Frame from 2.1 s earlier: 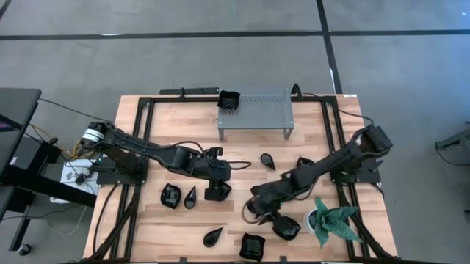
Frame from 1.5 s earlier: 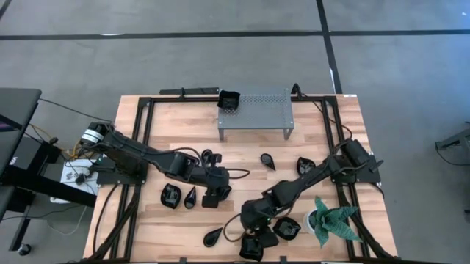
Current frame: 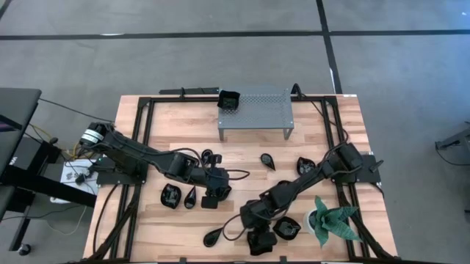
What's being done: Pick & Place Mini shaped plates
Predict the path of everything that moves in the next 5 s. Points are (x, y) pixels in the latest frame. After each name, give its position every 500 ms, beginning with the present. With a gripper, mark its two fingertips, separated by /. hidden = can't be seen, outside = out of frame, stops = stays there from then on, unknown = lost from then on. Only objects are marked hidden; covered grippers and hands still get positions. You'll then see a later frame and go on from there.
black square mini plate: (259, 243) (256, 225) (254, 208) (251, 198) (247, 199) (242, 206) (243, 191) (240, 144) (231, 104) (228, 95) (229, 98)
robot's left gripper: (227, 181)/(227, 187) (228, 182)/(227, 188) (235, 189)/(232, 194) (242, 195)/(237, 200) (242, 199)/(239, 201) (236, 210)/(236, 210) (237, 201)/(237, 201) (241, 156)/(241, 156) (227, 104)/(227, 105) stops
robot's right gripper: (255, 235)/(254, 234) (254, 202)/(254, 202) (253, 184)/(253, 184) (247, 192)/(247, 192) (245, 193)/(245, 193) (243, 191)/(242, 187) (247, 175)/(245, 170) (269, 155)/(267, 148) (259, 150)/(258, 143) (256, 146)/(256, 141) (259, 152)/(258, 146)

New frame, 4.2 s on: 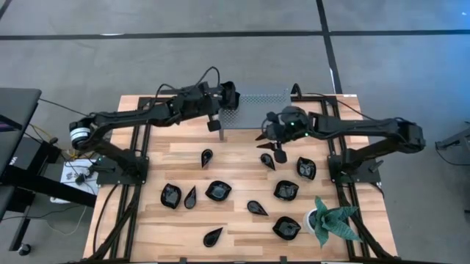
robot's left gripper: (227, 103)/(227, 103) (227, 104)/(227, 105) (227, 104)/(228, 108) (239, 131)/(239, 136) (226, 137)/(227, 143) stops
robot's right gripper: (256, 146)/(255, 140) (257, 148)/(257, 142) (258, 155)/(257, 149) (258, 158)/(257, 152) (262, 164)/(262, 159) (263, 168)/(264, 163) (266, 168)/(267, 163) (268, 164)/(268, 163) (260, 145)/(260, 145) (253, 113)/(253, 113) (253, 109)/(253, 108)

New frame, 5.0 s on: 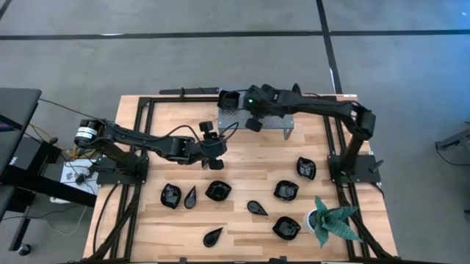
robot's left gripper: (225, 136)/(226, 141) (225, 136)/(226, 141) (225, 136)/(226, 141) (225, 136)/(226, 141) (221, 141)/(222, 146) (208, 142)/(209, 147) (204, 142)/(205, 147) (206, 141)/(206, 146) (206, 141)/(206, 146) (205, 142)/(206, 147) (206, 145)/(206, 150)
robot's right gripper: (253, 109)/(253, 108) (252, 109)/(252, 107) (250, 117)/(251, 113) (264, 131)/(265, 127) (279, 152)/(281, 148) (278, 161)/(279, 158) (266, 166)/(267, 163) (253, 191)/(253, 188) (246, 222)/(246, 218) (252, 216)/(253, 212) (253, 216)/(255, 212)

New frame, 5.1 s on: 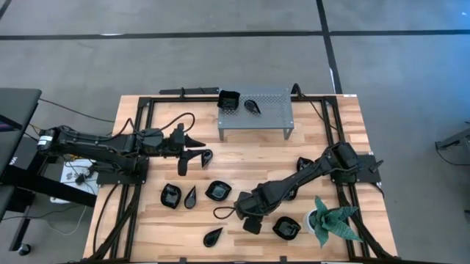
robot's right gripper: (254, 217)/(255, 213) (254, 215)/(256, 211) (255, 215)/(257, 211) (256, 212)/(256, 211) (242, 199)/(242, 199) (251, 149)/(251, 149) (251, 106)/(251, 106) stops

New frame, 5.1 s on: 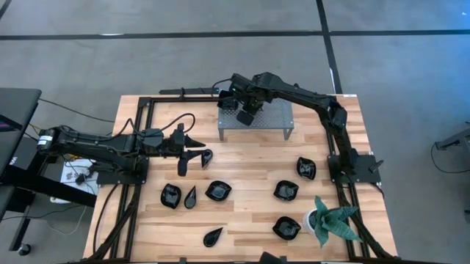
robot's left gripper: (206, 146)/(206, 151) (206, 153)/(206, 158) (201, 165)/(200, 170) (198, 162)/(196, 168) (203, 159)/(200, 165) (207, 159)/(204, 165) (208, 161)/(206, 165) (208, 164)/(208, 164) (210, 160)/(210, 161) (207, 160)/(205, 166) (210, 161)/(208, 166)
robot's right gripper: (250, 109)/(251, 106) (250, 127)/(252, 123) (238, 175)/(237, 171) (249, 180)/(248, 176) (256, 172)/(256, 169) (254, 169)/(254, 165) stops

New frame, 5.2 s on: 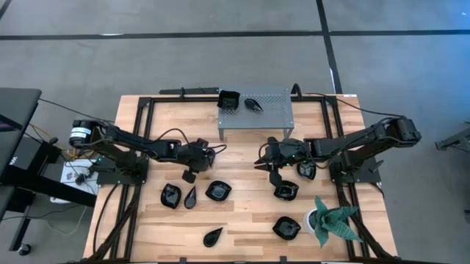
black teardrop mini plate: (210, 157) (211, 157) (219, 149) (238, 128) (250, 108) (254, 103) stops
robot's left gripper: (210, 161)/(208, 166) (211, 159)/(209, 163) (216, 162)/(216, 162) (244, 133)/(244, 133) (251, 113)/(251, 113) (258, 109)/(258, 109) (255, 105)/(255, 105) (254, 108)/(254, 108) (253, 106)/(253, 107) (252, 103)/(253, 106) (256, 99)/(257, 104)
robot's right gripper: (254, 168)/(254, 165) (254, 168)/(254, 165) (254, 168)/(254, 165) (254, 169)/(254, 166) (265, 183)/(266, 180) (283, 175)/(284, 171) stops

